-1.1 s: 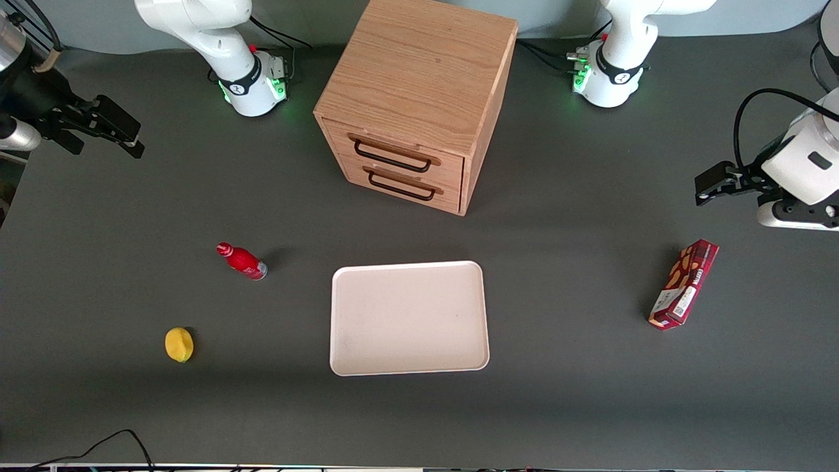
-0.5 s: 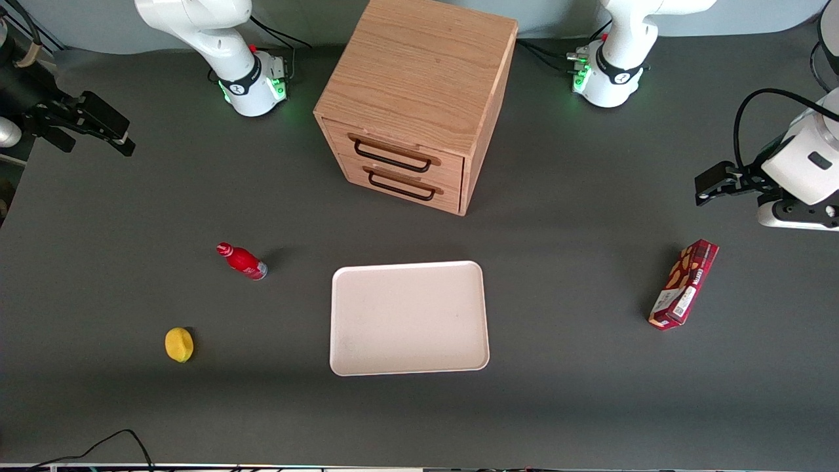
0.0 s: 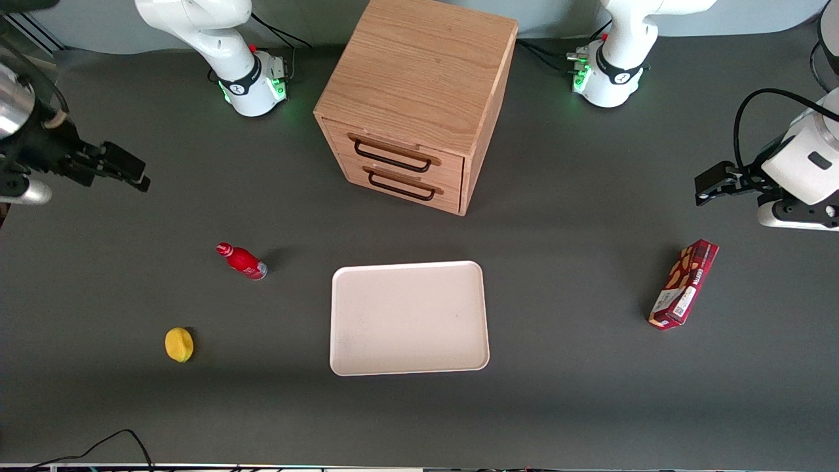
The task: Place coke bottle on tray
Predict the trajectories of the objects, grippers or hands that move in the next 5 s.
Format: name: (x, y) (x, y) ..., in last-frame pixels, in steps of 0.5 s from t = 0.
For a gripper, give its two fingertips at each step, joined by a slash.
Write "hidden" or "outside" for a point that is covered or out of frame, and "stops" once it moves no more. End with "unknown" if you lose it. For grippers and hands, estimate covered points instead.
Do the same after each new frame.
red coke bottle: (243, 261) (243, 261) (243, 261) (243, 261) (243, 261) (245, 263) (255, 270) (265, 278) (289, 304) (327, 332) (350, 340)
gripper: (95, 183)/(147, 187) (151, 238)/(195, 242) (189, 243)/(228, 246) (203, 247)/(239, 250) (210, 249)/(244, 252) (224, 252)/(236, 253) (202, 255)/(215, 255) (202, 243)/(218, 242) (274, 283)/(289, 282) (313, 326)/(327, 326) (330, 327)/(343, 328)

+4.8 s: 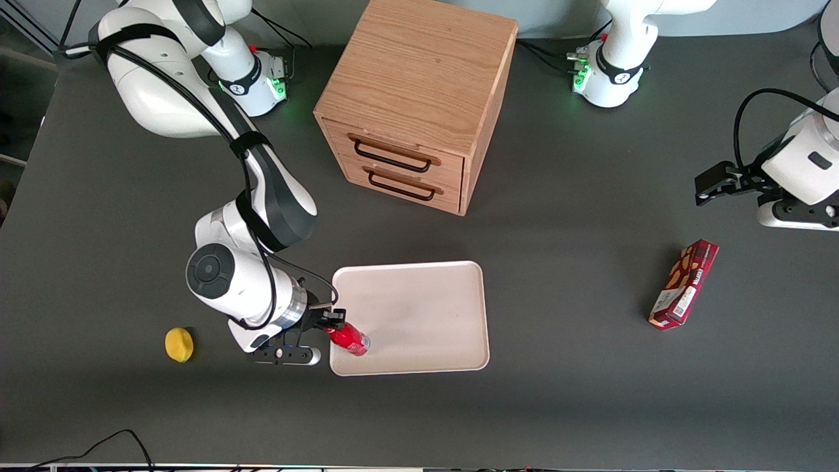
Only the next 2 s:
gripper: (328, 326)/(341, 327) (334, 329)/(347, 330) (328, 332)/(353, 333) (292, 322)/(336, 324) (173, 231)/(226, 236)

